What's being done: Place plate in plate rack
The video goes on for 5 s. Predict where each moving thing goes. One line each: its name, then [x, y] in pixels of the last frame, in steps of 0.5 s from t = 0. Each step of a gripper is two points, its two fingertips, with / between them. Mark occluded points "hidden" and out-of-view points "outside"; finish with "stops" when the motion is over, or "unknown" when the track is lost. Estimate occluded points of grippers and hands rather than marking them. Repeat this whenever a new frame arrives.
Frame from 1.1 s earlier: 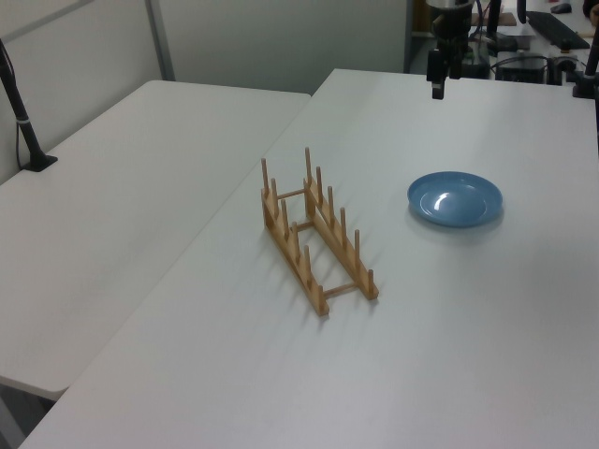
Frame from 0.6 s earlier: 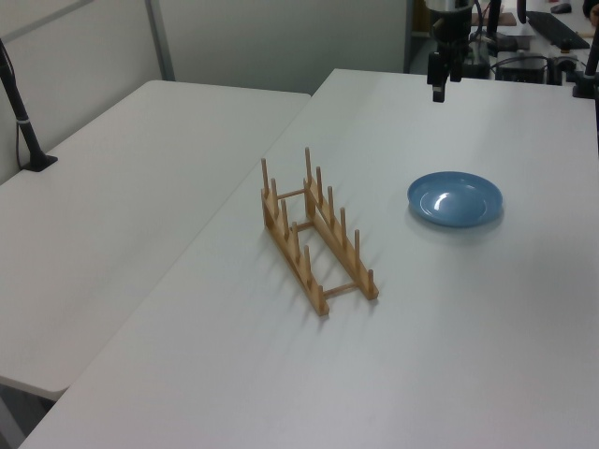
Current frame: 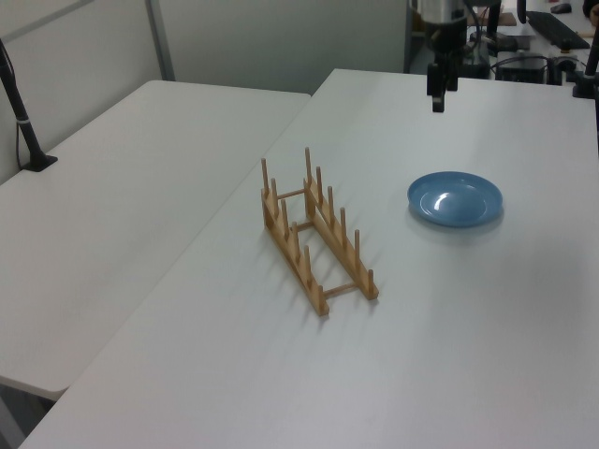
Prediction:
blue plate: [455, 199] [455, 199] [455, 199] [455, 200] [452, 201] [443, 202] [424, 179] [402, 134] [371, 87] [332, 90] [315, 126]
gripper: [452, 92]/[439, 111] [440, 127]/[435, 145] [436, 155]/[433, 170] [434, 172]/[433, 185] [439, 183]/[440, 188] [439, 182]/[439, 185] [426, 153]/[426, 155] [408, 104]/[408, 105] [379, 42]/[379, 43] [341, 40]/[341, 42] [326, 73]/[325, 75]

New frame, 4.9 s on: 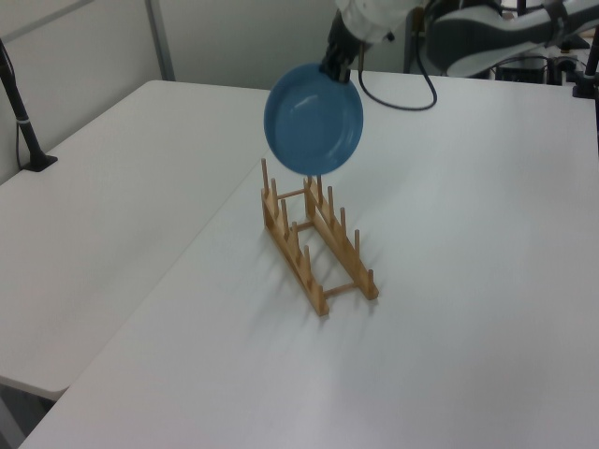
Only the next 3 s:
blue plate: [314, 120] [320, 160] [322, 188] [320, 195] stops
gripper: [325, 67]/[325, 70] [327, 106]/[327, 109] [327, 131]/[327, 136] [332, 127]/[327, 162] [349, 135]/[332, 163] [422, 110]/[404, 131] [440, 88]/[430, 107]

